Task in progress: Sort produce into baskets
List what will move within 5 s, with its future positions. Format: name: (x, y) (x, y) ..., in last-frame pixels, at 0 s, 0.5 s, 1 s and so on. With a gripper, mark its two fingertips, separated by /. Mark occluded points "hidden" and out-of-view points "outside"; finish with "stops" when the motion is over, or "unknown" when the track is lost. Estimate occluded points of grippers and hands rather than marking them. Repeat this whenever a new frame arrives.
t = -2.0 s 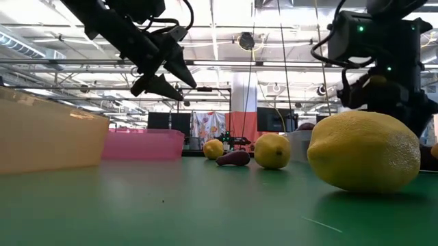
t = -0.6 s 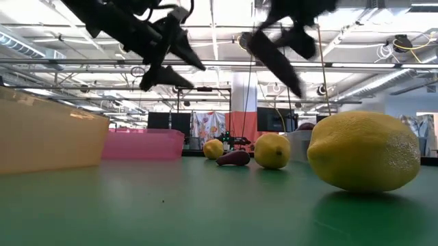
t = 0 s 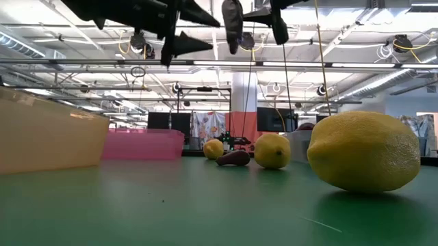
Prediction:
large purple eggplant: (233, 23) (214, 27) (196, 36) (178, 45) (116, 86) (111, 109) (113, 121) (115, 127) (115, 153) stops
robot's left gripper: (213, 45)/(219, 23) (215, 39)/(221, 18) (217, 36)/(219, 25) (189, 48)/(193, 39) (106, 92)/(114, 92) (101, 117)/(109, 118) (102, 124)/(109, 126) (101, 123)/(112, 127) (112, 119)/(125, 120) (191, 74)/(194, 61) (224, 114)/(219, 110)
robot's right gripper: (228, 2)/(233, 18) (214, 5)/(219, 21) (213, 4)/(218, 21) (219, 2)/(225, 29) (225, 13)/(233, 38) (225, 13)/(233, 38) (227, 17)/(235, 42) (226, 17)/(234, 42) (227, 19)/(235, 44) (241, 43)/(252, 66) (240, 39)/(251, 62)

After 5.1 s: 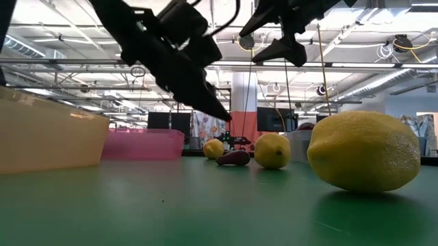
small purple eggplant: (233, 159) (233, 159) (233, 159) (233, 159) (205, 109) (155, 115) (133, 120) (128, 148) (127, 152) stops
robot's left gripper: (229, 121)/(224, 118) (231, 153)/(234, 154) (230, 158)/(233, 160) (229, 160)/(231, 161) (200, 110)/(202, 109) (147, 104)/(149, 106) (128, 119)/(131, 120) (128, 120)/(134, 120) (131, 119)/(140, 119) (175, 99)/(182, 93) (181, 94)/(186, 89)
robot's right gripper: (240, 37)/(251, 61) (243, 29)/(253, 55) (243, 30)/(253, 55) (243, 30)/(253, 55) (241, 33)/(251, 57) (235, 28)/(245, 52) (235, 28)/(245, 52) (235, 30)/(246, 54) (242, 35)/(255, 59) (294, 76)/(323, 98) (306, 113)/(349, 135)

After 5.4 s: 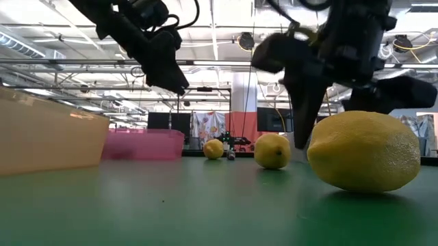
small purple eggplant: hidden hidden (259, 74) (198, 75) (167, 88) (155, 98) hidden hidden hidden hidden hidden
robot's left gripper: (183, 93)/(187, 85) (180, 95)/(183, 89) (179, 96)/(183, 88) (129, 99)/(137, 96) (119, 85)/(128, 81) (118, 84)/(128, 82) (119, 84)/(128, 82) (126, 81)/(135, 78) stops
robot's right gripper: (304, 148)/(340, 157) (319, 171)/(342, 173) (267, 88)/(276, 92) (187, 67)/(192, 73) (163, 93)/(166, 101) (152, 92)/(158, 99) (166, 94)/(177, 104) (233, 125)/(245, 125) (230, 142)/(243, 142) (226, 158)/(240, 157) (229, 160)/(238, 160)

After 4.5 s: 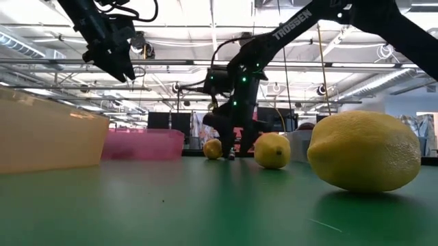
small purple eggplant: (231, 155) (231, 155) (231, 155) (231, 155) (231, 155) (231, 155) (231, 155) (228, 150) (211, 127) (182, 100) (161, 98)
robot's right gripper: (226, 158)/(240, 157) (229, 160)/(238, 160) (232, 135)/(233, 135) (200, 107)/(200, 107) (228, 128)/(234, 128) (232, 145)/(244, 145) (233, 160)/(244, 159) (237, 158)/(241, 158) (232, 141)/(232, 141) (180, 102)/(180, 102) (163, 95)/(167, 98)

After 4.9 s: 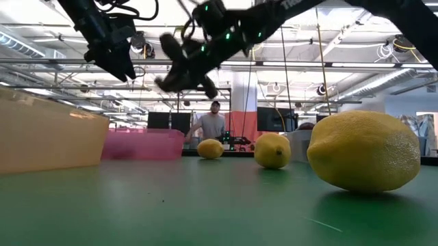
small purple eggplant: (162, 83) (157, 156) stops
robot's left gripper: (127, 81)/(135, 78) (127, 81)/(136, 77) (130, 80)/(139, 77) (159, 83)/(164, 74) (193, 61)/(194, 42) (191, 63)/(198, 43) (188, 58)/(198, 35) (188, 58)/(197, 36) (176, 70)/(183, 51) (173, 72)/(181, 53) (156, 64)/(163, 49)
robot's right gripper: (162, 87)/(165, 90) (164, 89)/(171, 98) (208, 64)/(215, 77) (342, 26)/(348, 39) outside outside outside outside outside outside (342, 29)/(342, 38)

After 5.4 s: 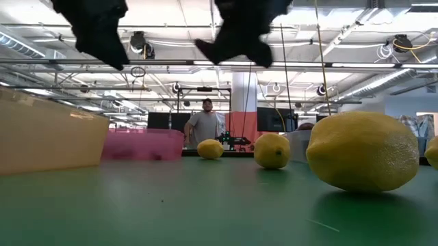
small purple eggplant: (207, 50) (175, 83) (152, 89) hidden hidden hidden hidden hidden hidden hidden hidden
robot's left gripper: (123, 70)/(129, 64) (116, 72)/(120, 70) (122, 70)/(122, 67) (123, 69)/(123, 64) (139, 68)/(143, 61) (183, 96)/(191, 88) (207, 105)/(213, 99) (216, 132)/(218, 132) (207, 141)/(207, 146) (204, 146)/(206, 149) (215, 149)/(214, 151)
robot's right gripper: (214, 58)/(217, 62) (172, 84)/(175, 87) (149, 89)/(153, 94) (152, 91)/(160, 99) (194, 76)/(201, 87) (253, 55)/(257, 63) (292, 33)/(294, 39) (329, 50)/(335, 57) (345, 70)/(353, 82) stops

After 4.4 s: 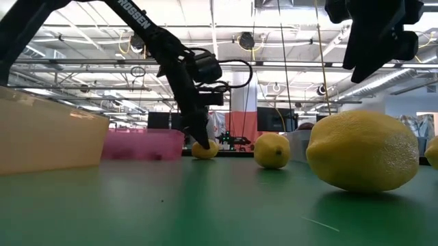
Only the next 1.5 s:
yellow lemon: (205, 149) (211, 149) (218, 150) (223, 150)
robot's left gripper: (204, 145)/(205, 149) (212, 149)/(212, 150) (223, 150)/(220, 151) (223, 150)/(220, 151)

